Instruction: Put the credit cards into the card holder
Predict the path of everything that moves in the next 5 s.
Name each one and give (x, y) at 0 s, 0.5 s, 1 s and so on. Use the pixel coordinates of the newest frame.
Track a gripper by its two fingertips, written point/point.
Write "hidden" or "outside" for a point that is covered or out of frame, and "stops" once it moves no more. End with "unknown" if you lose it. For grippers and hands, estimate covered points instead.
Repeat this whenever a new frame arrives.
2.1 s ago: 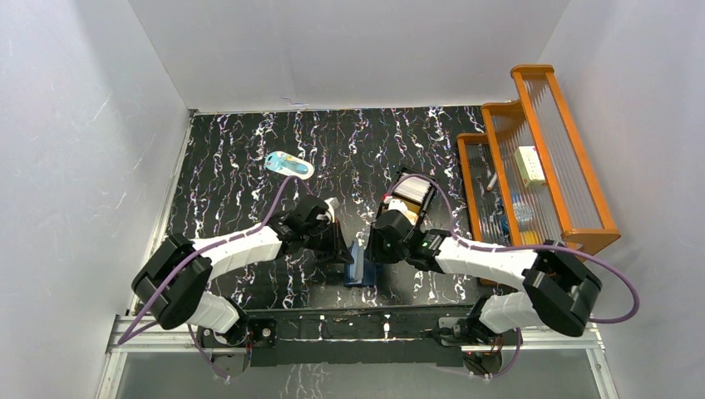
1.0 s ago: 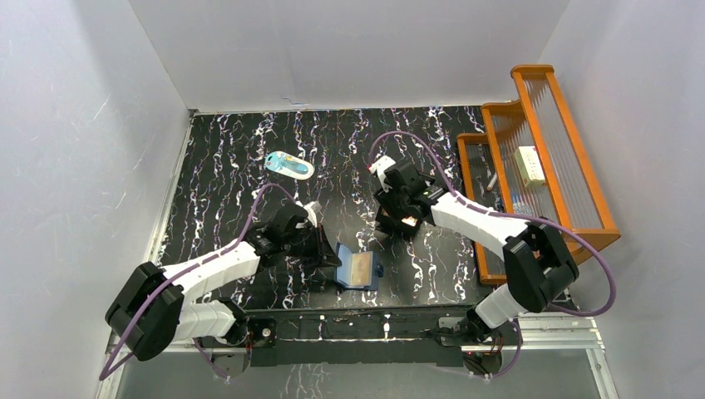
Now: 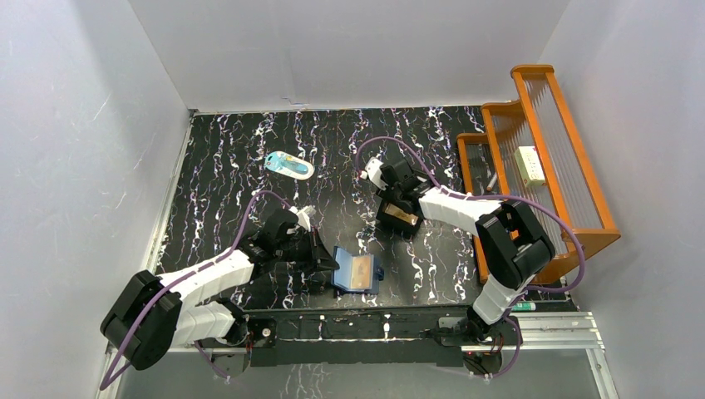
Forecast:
gold card with black stripe: hidden hidden hidden (401, 205) (405, 201) (378, 211) (365, 246) (359, 265) (355, 266) stops
black card box: (407, 205) (407, 202) (409, 200) (410, 198) (412, 196) (412, 194) (413, 189) stops
robot's left gripper: (337, 266)/(339, 265) (336, 267)/(338, 267) (336, 267)/(338, 267) (336, 267)/(338, 266) (340, 261)/(341, 260) (334, 264)/(337, 262) (327, 269)/(333, 267) (326, 271)/(328, 270) stops
robot's right gripper: (405, 197)/(413, 185) (407, 194)/(413, 185) (411, 190)/(415, 185) (411, 193)/(411, 193) (405, 184)/(405, 184) (378, 217)/(378, 217) (363, 252)/(363, 252) (368, 261)/(368, 261) (363, 261)/(363, 261) stops

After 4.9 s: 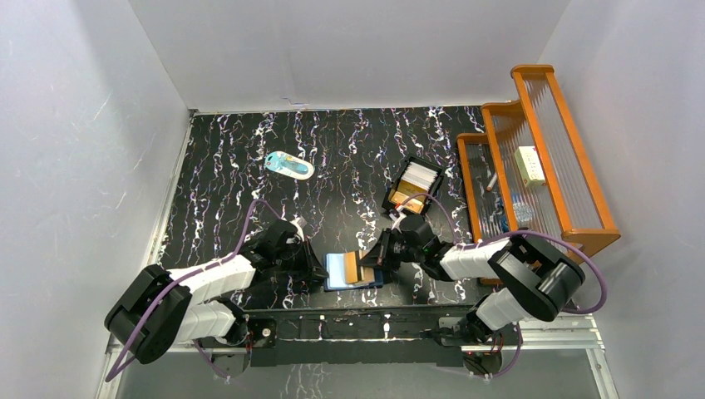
robot's right gripper: (360, 262)/(360, 262) (356, 260)/(365, 262) (354, 267)/(362, 268) (346, 269)/(352, 270) (345, 264)/(353, 264) (349, 254)/(358, 253) (333, 241)/(344, 240) (327, 247)/(333, 246) (330, 251)/(335, 251) (335, 242)/(345, 243) (343, 262)/(355, 263)

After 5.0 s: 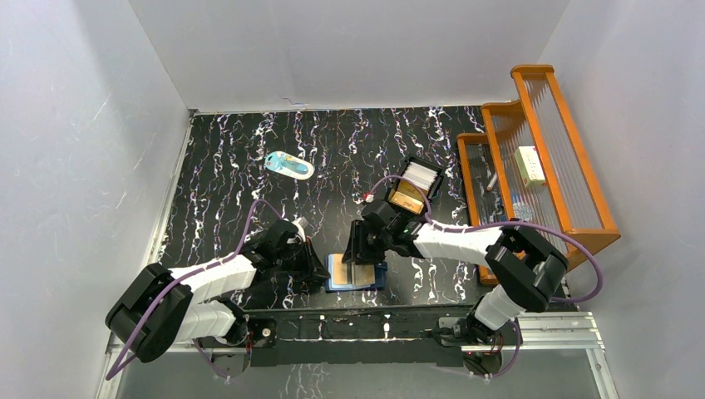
robot's right gripper: (343, 260)/(356, 261) (341, 264)/(353, 266) (342, 266)/(351, 266) (343, 258)/(356, 257) (332, 250)/(345, 249) (326, 253)/(337, 252) (335, 251)/(351, 252) (341, 261)/(357, 262) (333, 261)/(347, 263) stops

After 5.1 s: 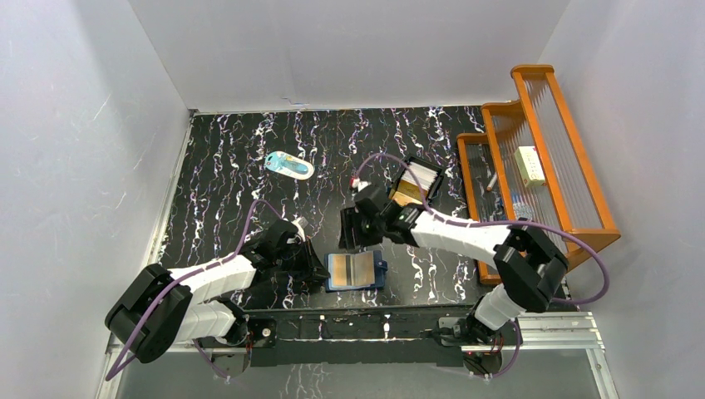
orange-gold credit card: (413, 191) hidden hidden hidden hidden (410, 198) (411, 197) (392, 202) (368, 208) (364, 214) (353, 232)
robot's left gripper: (328, 275)/(329, 274) (327, 275)/(329, 275) (327, 275)/(328, 275) (327, 275)/(328, 275) (327, 275)/(328, 275) (327, 275)/(328, 275) (321, 271)/(329, 268) (333, 234)/(345, 229) (351, 219)/(358, 216) (356, 219)/(356, 219) (338, 246)/(339, 246)
robot's right gripper: (340, 245)/(356, 242) (392, 190)/(407, 180) (410, 190)/(421, 177) (414, 187)/(423, 177) (417, 185)/(424, 176) (419, 180)/(422, 177) (417, 180)/(417, 180) (389, 186)/(389, 186) (372, 209)/(372, 209) (368, 215)/(369, 215) (371, 238)/(376, 240)

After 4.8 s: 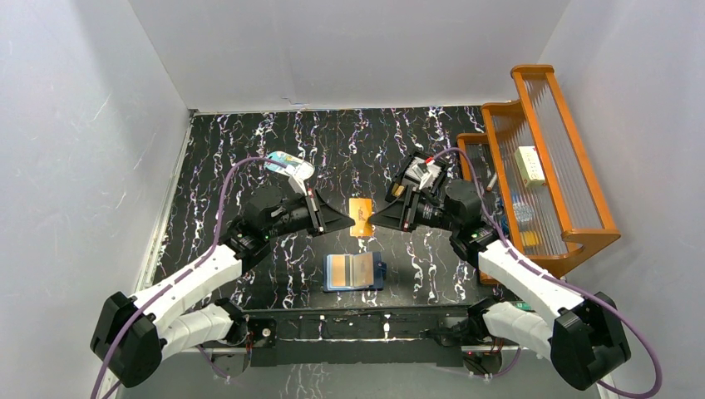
orange-gold credit card: (360, 217) (346, 248) (345, 262) (347, 267) (348, 263) (346, 266) (347, 270) (350, 269) (354, 269) (359, 269) (364, 270)
robot's left gripper: (354, 220)/(355, 220) (336, 256)/(337, 255) (338, 267)/(339, 267) (342, 268)/(343, 267) (343, 264)/(344, 264) (341, 268)/(342, 267) (340, 271)/(341, 271) (340, 272)/(341, 272) (345, 271)/(346, 271) (345, 269)/(351, 266) (353, 270)/(361, 267)
robot's right gripper: (368, 218)/(371, 219) (368, 248)/(374, 251) (369, 267)/(371, 267) (369, 267)/(370, 267) (368, 267)/(370, 267) (367, 266)/(369, 267) (367, 266)/(369, 267) (367, 266)/(369, 267) (367, 266)/(368, 266) (375, 260)/(379, 261) (379, 262)/(382, 262)

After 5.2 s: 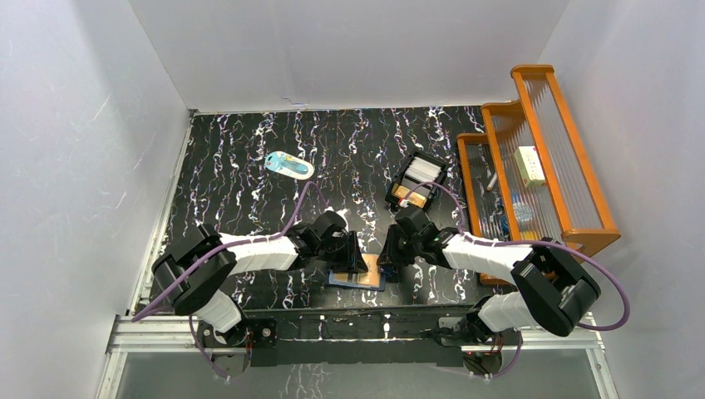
robot's left gripper: (359, 270)/(367, 269) (347, 269)/(361, 267) (332, 262)/(351, 259) (332, 260)/(351, 258) (334, 262)/(352, 260) (337, 264)/(356, 261) (332, 263)/(351, 261) (330, 263)/(349, 261) (335, 264)/(354, 261) (345, 261)/(362, 257) (356, 258)/(371, 254)
robot's right gripper: (378, 261)/(381, 262) (378, 249)/(383, 249) (370, 256)/(374, 256) (369, 259)/(374, 260) (369, 259)/(373, 259) (367, 257)/(371, 257) (367, 257)/(371, 257) (367, 257)/(371, 257) (366, 256)/(370, 257) (365, 256)/(369, 256) (380, 247)/(384, 247)

